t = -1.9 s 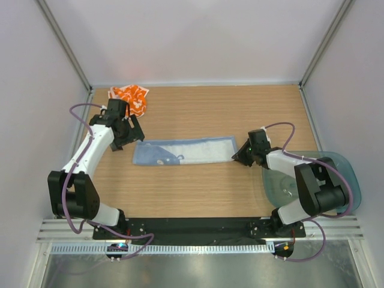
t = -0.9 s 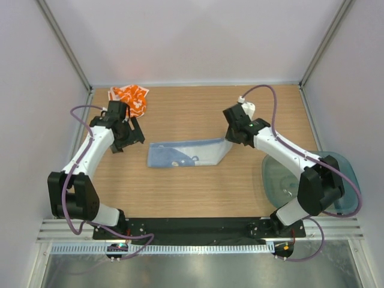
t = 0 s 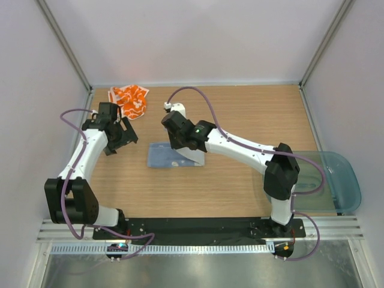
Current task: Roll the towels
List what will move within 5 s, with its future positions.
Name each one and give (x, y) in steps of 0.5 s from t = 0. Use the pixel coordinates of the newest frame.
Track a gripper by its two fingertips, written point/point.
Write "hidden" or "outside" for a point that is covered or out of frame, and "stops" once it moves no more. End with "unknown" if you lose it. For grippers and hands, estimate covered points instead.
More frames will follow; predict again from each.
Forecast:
robot's left gripper: (117, 152)/(135, 142) (117, 152)/(134, 142) (117, 152)/(134, 142) (118, 152)/(134, 143) (126, 149)/(142, 142) (149, 149)/(163, 145) (162, 149)/(169, 147) (160, 136)/(160, 136) (146, 140)/(153, 139) (136, 136)/(151, 133) (168, 152)/(179, 149)
robot's right gripper: (174, 142)/(175, 141) (164, 154)/(165, 154) (154, 165)/(164, 161) (157, 151)/(172, 147) (187, 153)/(195, 153) (192, 163)/(197, 163) (191, 163)/(196, 163) (192, 163)/(196, 163) (187, 163)/(197, 163) (188, 161)/(202, 161) (193, 138)/(196, 138)

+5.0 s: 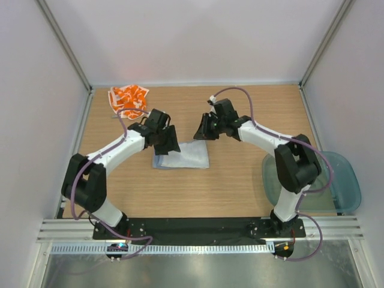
blue and white towel: (181, 155) (179, 154) (178, 153) (171, 154) (171, 154) (172, 153) (173, 153) (169, 157) (169, 158) (172, 159) (175, 162)
robot's left gripper: (169, 153)/(180, 150) (165, 158)/(174, 155) (160, 150)/(171, 147) (152, 139)/(171, 137) (180, 160)/(195, 164) (183, 166)/(196, 170) (191, 166)/(192, 167) (186, 174)/(186, 174) (186, 175)/(186, 175) (186, 175)/(186, 175) (185, 181)/(185, 181)
robot's right gripper: (194, 138)/(197, 139) (200, 147)/(202, 147) (204, 152)/(206, 153) (209, 139)/(219, 141) (228, 143)/(239, 146) (232, 149)/(243, 152) (231, 150)/(243, 153) (213, 158)/(223, 164) (190, 163)/(198, 168) (195, 163)/(199, 164) (204, 159)/(206, 160)

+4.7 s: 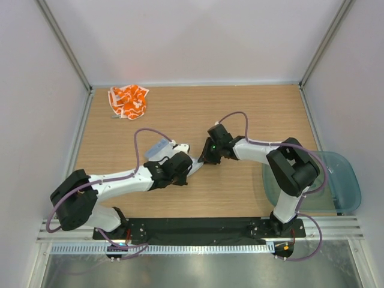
blue and white towel: (173, 160) (177, 164) (180, 166) (180, 166) (179, 166) (178, 165) (175, 163) stops
robot's left gripper: (185, 178)/(185, 178) (187, 184)/(187, 184) (199, 178)/(199, 178) (188, 179)/(188, 179) (188, 178)/(188, 178) (186, 177)/(186, 177) (175, 179)/(178, 178) (173, 170)/(179, 170) (184, 174)/(191, 176) (182, 175)/(190, 177) (183, 175)/(185, 176)
robot's right gripper: (199, 161)/(203, 162) (208, 157)/(213, 159) (220, 145)/(227, 147) (204, 158)/(210, 159) (192, 164)/(196, 164) (190, 163)/(192, 163) (189, 162)/(190, 163) (189, 162)/(190, 163) (189, 162)/(190, 162) (188, 161)/(190, 162) (186, 160)/(188, 160)

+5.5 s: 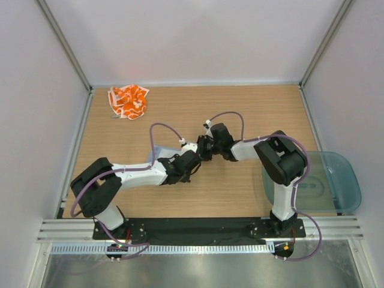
blue and white towel: (173, 161) (173, 163) (180, 167) (182, 170) (181, 171) (181, 172) (181, 173) (180, 172) (179, 169) stops
robot's left gripper: (184, 175)/(185, 175) (184, 177)/(185, 177) (192, 178)/(192, 178) (194, 179)/(194, 179) (194, 179)/(194, 179) (193, 182)/(193, 182) (187, 182)/(194, 180) (187, 182)/(197, 184) (185, 182)/(195, 184) (187, 184)/(200, 188) (192, 186)/(193, 186)
robot's right gripper: (188, 158)/(190, 158) (197, 143)/(203, 146) (210, 149)/(221, 153) (202, 167)/(214, 169) (193, 165)/(205, 167) (192, 167)/(194, 167) (193, 169)/(195, 169) (194, 169)/(196, 169) (198, 169)/(200, 168) (192, 169)/(194, 169) (190, 171)/(192, 171)

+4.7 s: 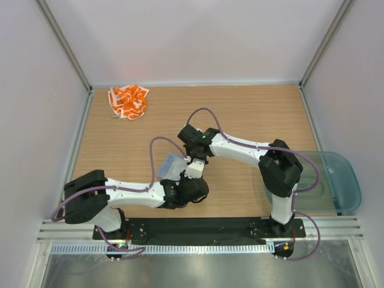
blue and white towel: (177, 170) (176, 170) (179, 169) (181, 169) (177, 166) (173, 164) (170, 163) stops
robot's left gripper: (190, 185)/(195, 187) (191, 186)/(191, 187) (186, 184)/(187, 184) (187, 180)/(188, 180) (185, 179)/(186, 178) (181, 175)/(182, 175) (178, 175)/(182, 172) (178, 170)/(186, 169) (180, 172)/(188, 175) (175, 171)/(184, 175) (177, 169)/(186, 175)
robot's right gripper: (192, 170)/(193, 170) (190, 171)/(192, 171) (197, 163)/(207, 163) (205, 147)/(214, 148) (190, 162)/(194, 163) (182, 164)/(184, 165) stops

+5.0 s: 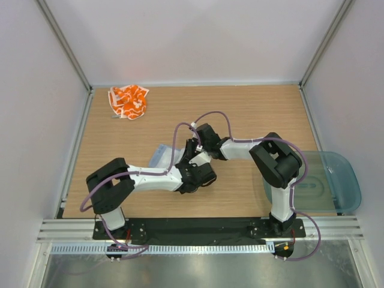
blue and white towel: (170, 161) (170, 161) (170, 159) (173, 161) (178, 165) (181, 166) (179, 166) (177, 165) (179, 166) (185, 167) (188, 167)
robot's left gripper: (177, 170)/(185, 175) (175, 173)/(183, 177) (177, 172)/(180, 173) (180, 176)/(182, 177) (187, 180)/(189, 181) (188, 176)/(189, 176) (184, 176)/(185, 175) (184, 176)/(184, 175) (184, 176)/(184, 175) (179, 170)/(183, 168) (185, 173)/(192, 174)
robot's right gripper: (180, 165)/(181, 165) (181, 165)/(183, 165) (181, 164)/(183, 164) (196, 152)/(200, 154) (210, 152)/(218, 155) (202, 169)/(212, 172) (190, 165)/(198, 168) (182, 164)/(189, 166) (185, 165)/(187, 166) (195, 168)/(197, 168) (197, 168)/(199, 169)

